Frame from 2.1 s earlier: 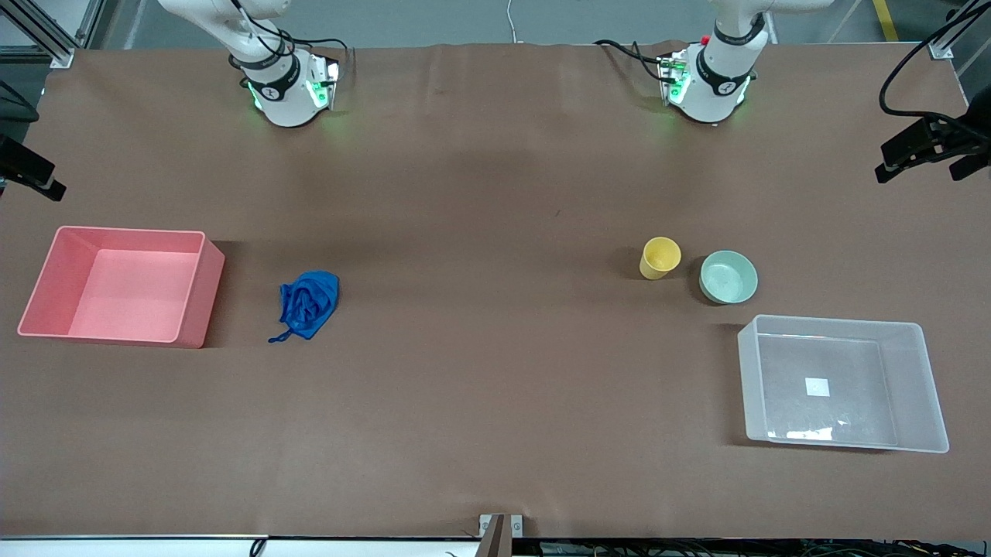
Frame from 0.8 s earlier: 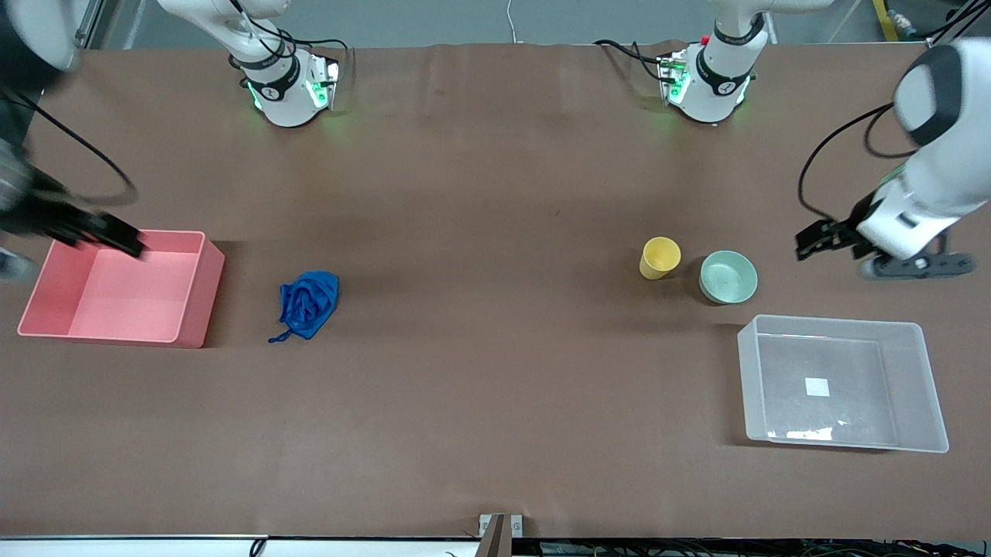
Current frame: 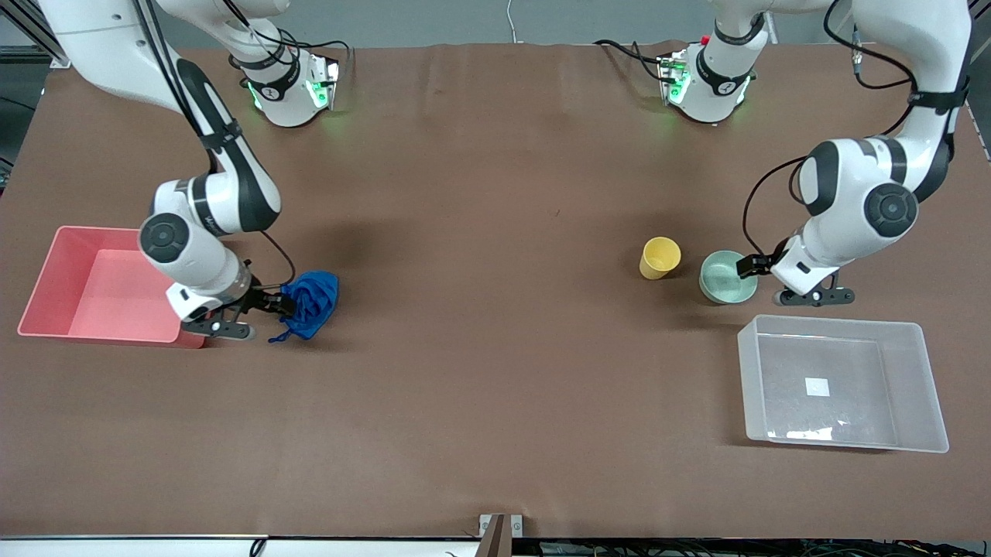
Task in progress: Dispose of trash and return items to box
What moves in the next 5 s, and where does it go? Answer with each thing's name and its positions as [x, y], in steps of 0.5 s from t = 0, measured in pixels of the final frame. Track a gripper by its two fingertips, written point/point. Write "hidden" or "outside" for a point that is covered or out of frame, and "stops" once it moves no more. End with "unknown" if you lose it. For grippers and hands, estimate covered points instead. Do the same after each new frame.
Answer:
blue cloth: [308, 305] [308, 305] [307, 304] [269, 295] [198, 281] [116, 281] [140, 286] [164, 291] stops
green bowl: [728, 277] [728, 277] [728, 277] [736, 278] [758, 288] [821, 338] [813, 356] [805, 375] stops
robot's left gripper: [743, 275]/[783, 274] [747, 283]/[772, 281] [741, 284]/[761, 283] [747, 281]/[749, 281] [782, 284]/[783, 284] [854, 343]/[856, 343] [833, 374]/[835, 374] [825, 376]/[832, 375] [859, 367]/[904, 363] [811, 284]/[864, 288] [713, 256]/[758, 262]
robot's right gripper: [248, 309]/[288, 314] [276, 307]/[315, 309] [291, 310]/[314, 310] [286, 304]/[295, 305] [182, 289]/[191, 289] [113, 290]/[122, 290] [156, 292]/[166, 291] [145, 292]/[178, 290] [77, 277]/[128, 276] [36, 221]/[93, 232] outside/[52, 187]

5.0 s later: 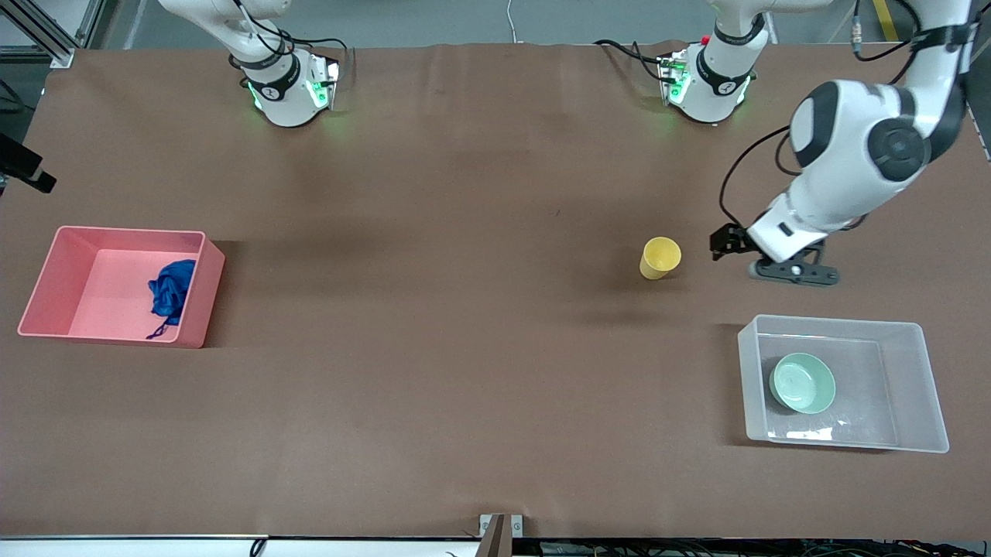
yellow cup: [660, 258] [660, 258] [660, 258] [674, 271] [733, 310] [805, 354] [818, 361] [813, 367] stops
robot's left gripper: [716, 257]/[761, 263] [668, 260]/[707, 268] [661, 263]/[678, 268] [674, 267]/[675, 267] [760, 324]/[761, 325] [834, 365]/[836, 365] [834, 368]/[836, 368] [829, 374]/[835, 375] [858, 355]/[903, 364] [877, 262]/[941, 270] [868, 187]/[932, 186]

